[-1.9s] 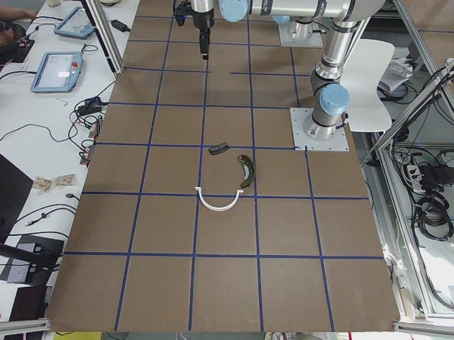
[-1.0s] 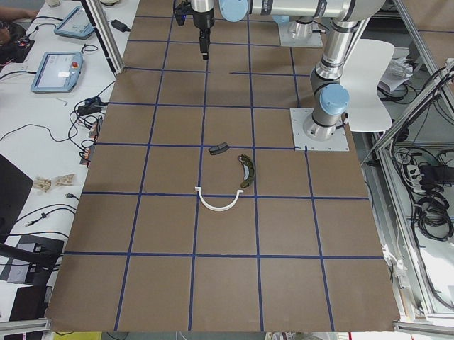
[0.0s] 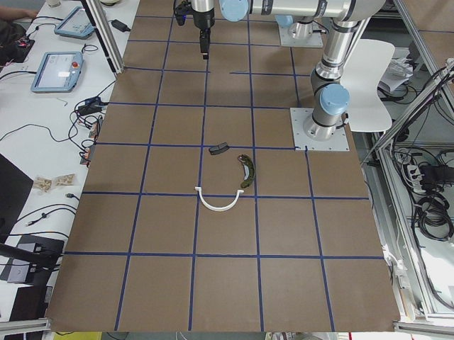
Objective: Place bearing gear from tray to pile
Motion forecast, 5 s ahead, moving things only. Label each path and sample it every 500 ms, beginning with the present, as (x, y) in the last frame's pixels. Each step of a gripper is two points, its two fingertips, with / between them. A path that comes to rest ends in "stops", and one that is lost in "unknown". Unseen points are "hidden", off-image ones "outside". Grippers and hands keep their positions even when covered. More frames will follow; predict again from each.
robot's left gripper: (206, 60)/(207, 46) (206, 60)/(207, 46) (206, 60)/(207, 46) (206, 60)/(207, 46) (206, 60)/(207, 46) (206, 62)/(207, 48) (196, 71)/(197, 58) (187, 85)/(185, 72) (185, 92)/(180, 80) (186, 95)/(179, 84) (186, 95)/(180, 86)
robot's right gripper: outside outside outside (204, 34)/(204, 31) (204, 46)/(205, 39) (202, 14)/(203, 4) outside outside outside outside outside

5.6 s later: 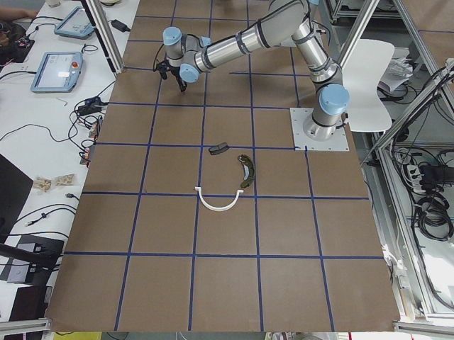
small black bearing gear: (184, 87) (186, 114) (188, 141) (204, 164) (211, 170) stops
robot's left gripper: (183, 92)/(182, 90) (180, 104)/(180, 102) (186, 141)/(186, 139) (206, 170)/(207, 168) (208, 174)/(209, 165) (198, 156)/(202, 140) (199, 130)/(202, 114) (200, 112)/(203, 97) (200, 108)/(203, 93) (200, 101)/(203, 85) (202, 83)/(203, 68)
robot's right gripper: outside outside outside outside outside outside (220, 12)/(220, 10) (213, 51)/(213, 48) (212, 70)/(212, 68) (209, 67)/(210, 61) (206, 34)/(207, 25)

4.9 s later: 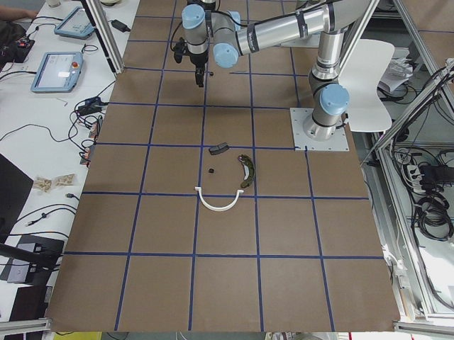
small black bearing gear: (211, 74) (211, 74) (211, 74) (211, 74) (211, 74) (211, 74) (207, 87) (201, 103) (198, 120) (203, 138) (208, 157)
robot's left gripper: (202, 87)/(203, 72) (205, 71)/(207, 58) (208, 72)/(209, 61) (208, 78)/(209, 67) (211, 79)/(211, 69) (210, 76)/(210, 72) (208, 74)/(208, 72) (199, 88)/(199, 85) (199, 127)/(200, 124) (206, 153)/(207, 153) (203, 142)/(204, 141)
robot's right gripper: (205, 40)/(206, 31) outside outside outside stops

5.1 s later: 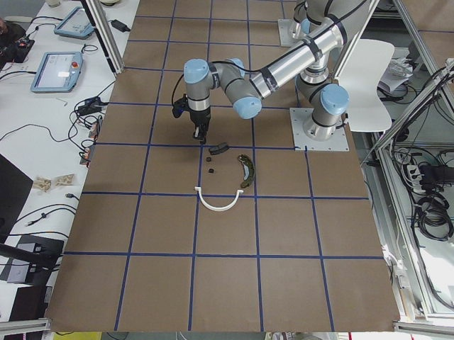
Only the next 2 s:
robot's left gripper: (202, 137)/(203, 136) (195, 81)/(198, 74) (202, 58)/(205, 44) (215, 52)/(217, 39) (221, 56)/(222, 42)

